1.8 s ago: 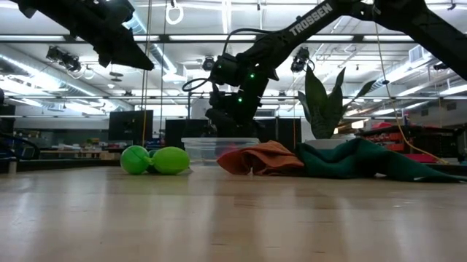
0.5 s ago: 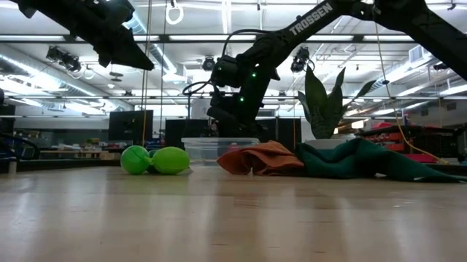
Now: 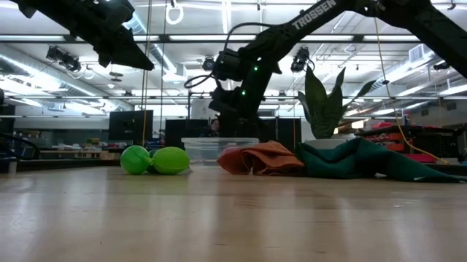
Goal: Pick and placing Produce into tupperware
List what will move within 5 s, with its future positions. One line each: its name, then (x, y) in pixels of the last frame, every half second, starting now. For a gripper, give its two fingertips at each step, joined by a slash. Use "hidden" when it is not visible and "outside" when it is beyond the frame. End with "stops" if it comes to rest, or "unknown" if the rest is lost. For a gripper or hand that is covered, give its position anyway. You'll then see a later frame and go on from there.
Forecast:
robot's right gripper: (221, 148)/(234, 151) (224, 112)/(237, 117) (262, 78)/(270, 84) (285, 73)/(289, 79) (297, 80)/(310, 82) (287, 79)/(314, 88) (268, 107)/(295, 119) (266, 127)/(290, 136) (268, 126)/(290, 136) (276, 132)/(297, 141) (278, 139)/(299, 148)

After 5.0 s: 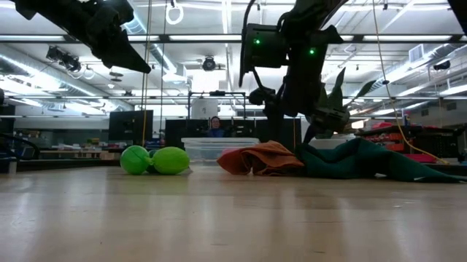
robot's right gripper: (278, 139)/(299, 148) (286, 144)/(306, 150) (291, 146)/(310, 152) (291, 148)/(310, 153) (293, 156)/(312, 162) (294, 157)/(310, 162) (295, 158)/(304, 160) (294, 158)/(300, 160) (294, 158)/(298, 159) (289, 157)/(304, 162) (293, 162)/(308, 167)

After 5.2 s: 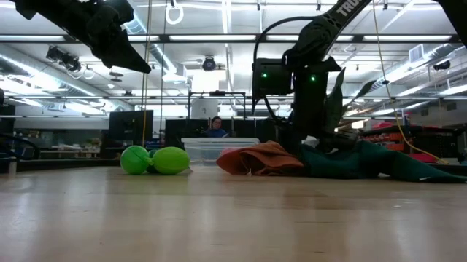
dark round fruit: hidden hidden hidden hidden hidden (271, 115) (244, 91) (228, 94) (223, 112) (229, 125) (237, 133)
robot's right gripper: (294, 165)/(309, 170) (296, 166)/(306, 169) (295, 165)/(300, 167) (289, 155)/(293, 157) (284, 140)/(289, 142) (260, 119)/(264, 122) (238, 86)/(241, 89) (217, 97)/(220, 99) (219, 107)/(223, 108) (232, 129)/(235, 130) (240, 133)/(244, 134)

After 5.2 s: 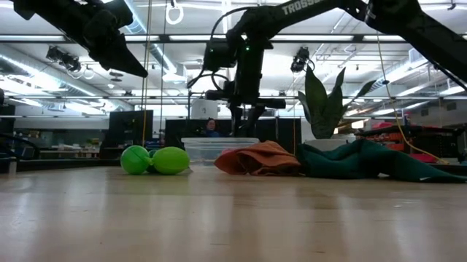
robot's left gripper: (147, 76)/(147, 75) (147, 76)/(147, 75) (147, 76)/(147, 75) (147, 76)/(147, 75) (144, 79)/(144, 78) (142, 80)/(142, 79) (142, 86)/(142, 84) (160, 98)/(160, 95) (149, 130)/(149, 129) (134, 139)/(129, 138) (129, 146)/(116, 150)
robot's right gripper: (239, 137)/(243, 137) (241, 143)/(245, 143) (234, 142)/(245, 143) (228, 135)/(240, 137) (213, 100)/(223, 104) (251, 75)/(256, 76) (308, 38)/(312, 42) (370, 71)/(369, 76) (353, 98)/(346, 102) (323, 96)/(321, 101) (322, 97)/(322, 102)

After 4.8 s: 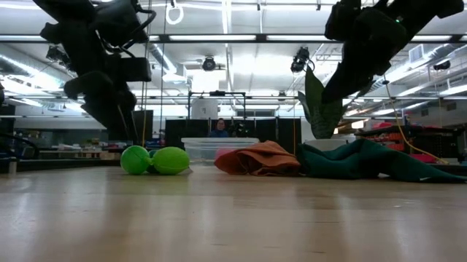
green round fruit: (135, 160) (135, 160) (135, 160) (135, 160) (134, 160) (133, 160) (133, 160) (133, 160) (135, 153) (168, 115) (192, 100)
robot's left gripper: (134, 140)/(125, 141) (129, 151)/(112, 158) (138, 155)/(123, 164) (145, 162)/(126, 170) (144, 166)/(126, 173) (141, 167)/(128, 172) (141, 167)/(128, 172) (140, 167)/(128, 172) (142, 160)/(131, 164) (177, 122)/(170, 123) (200, 104)/(198, 105)
robot's right gripper: (322, 97)/(321, 102) (322, 95)/(322, 102) (321, 95)/(321, 101) (320, 94)/(321, 101) (320, 94)/(320, 101) (315, 85)/(314, 92) (298, 62)/(297, 74) (298, 67)/(298, 79) stops

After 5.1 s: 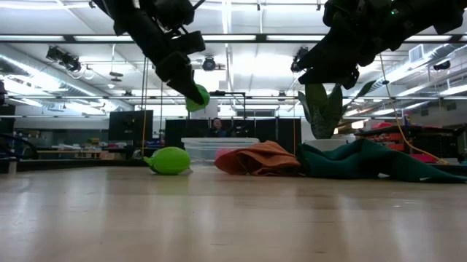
green round fruit: (196, 98) (215, 108) (211, 105) (205, 105) (200, 115) (202, 121) (210, 127) (211, 136) (210, 142) (210, 147) (209, 151)
robot's left gripper: (203, 103)/(202, 104) (222, 115)/(221, 118) (219, 108)/(218, 109) (211, 110)/(208, 111) (204, 119)/(199, 118) (208, 129)/(200, 129) (211, 138)/(204, 140) (214, 143)/(209, 144) (214, 149)/(209, 150) (213, 157)/(208, 157) (213, 159)/(208, 160)
robot's right gripper: (298, 67)/(298, 79) (297, 66)/(297, 78) (296, 67)/(297, 78) (290, 64)/(293, 70) (285, 64)/(289, 68) stops

